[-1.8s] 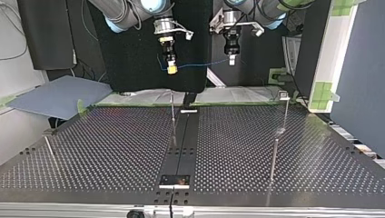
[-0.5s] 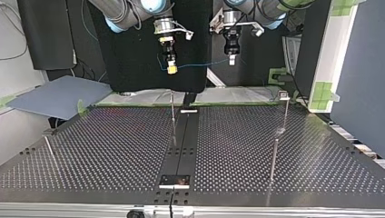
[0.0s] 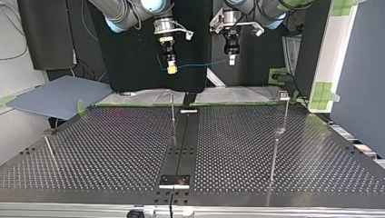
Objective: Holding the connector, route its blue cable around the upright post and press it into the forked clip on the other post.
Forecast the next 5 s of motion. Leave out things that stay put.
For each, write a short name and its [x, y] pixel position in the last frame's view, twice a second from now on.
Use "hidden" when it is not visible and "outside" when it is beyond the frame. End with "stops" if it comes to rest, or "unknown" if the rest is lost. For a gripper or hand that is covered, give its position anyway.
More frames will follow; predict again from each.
robot's right gripper: [172, 69] [172, 69] [172, 69] [172, 69] [172, 69] [172, 69] [172, 69] [172, 69] [172, 69] [172, 69] [182, 68]

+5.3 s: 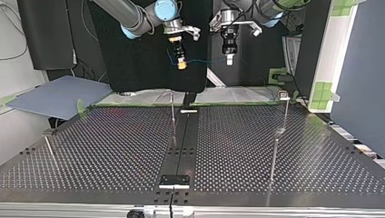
blue cable with connector: [214, 64] [214, 67] [214, 70] [216, 77] [222, 88] [232, 99] [243, 112] [250, 129] [250, 144] [250, 148] [249, 149]
robot's left gripper: [229, 63] [228, 67] [231, 71] [237, 78] [249, 92] [267, 103] [303, 120] [310, 139] [314, 156] [311, 162] [304, 160]
robot's right gripper: [182, 64] [182, 66] [179, 71] [178, 82] [183, 94] [189, 104] [191, 115] [189, 129] [181, 147] [181, 148] [184, 145]

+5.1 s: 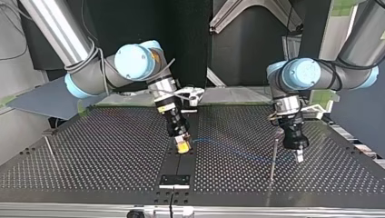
blue cable with connector: [249, 149] [246, 147] [244, 145] [243, 143] [241, 140] [237, 138] [231, 134] [227, 129] [226, 122] [225, 118] [223, 114]
robot's left gripper: [301, 159] [297, 159] [286, 153] [283, 154] [282, 154] [283, 153] [278, 152] stops
robot's right gripper: [184, 144] [181, 141] [179, 133] [180, 126] [177, 117] [165, 108] [146, 102] [135, 94] [135, 83] [136, 66] [134, 63]

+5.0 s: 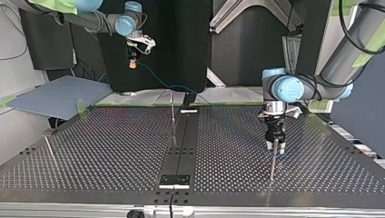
blue cable with connector: [223, 114] [225, 112] [227, 110] [228, 109] [229, 108] [230, 105] stops
robot's left gripper: [277, 150] [271, 147] [255, 133] [251, 127] [253, 121] [253, 112] [256, 103] [263, 96] [282, 107] [305, 117] [322, 126]
robot's right gripper: [134, 63] [137, 65] [140, 65] [140, 65] [140, 65] [141, 65] [141, 65] [140, 66] [140, 74] stops

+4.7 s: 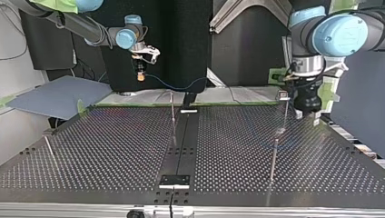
robot's left gripper: [309, 119] [335, 132] [326, 141] [306, 130] [301, 120] [302, 120] [310, 124] [299, 132] [292, 139] [301, 147] [303, 157]

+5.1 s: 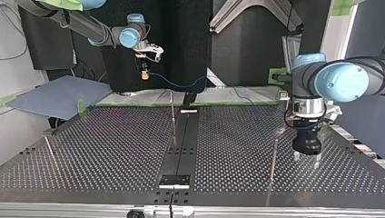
blue cable with connector: [240, 105] [242, 107] [241, 109] [239, 112] [239, 112] [239, 113] [237, 115] stops
robot's left gripper: [308, 162] [317, 183] [309, 185] [312, 186] [321, 196] [313, 189] [304, 178] [298, 169] [293, 164] [294, 161] [296, 154]

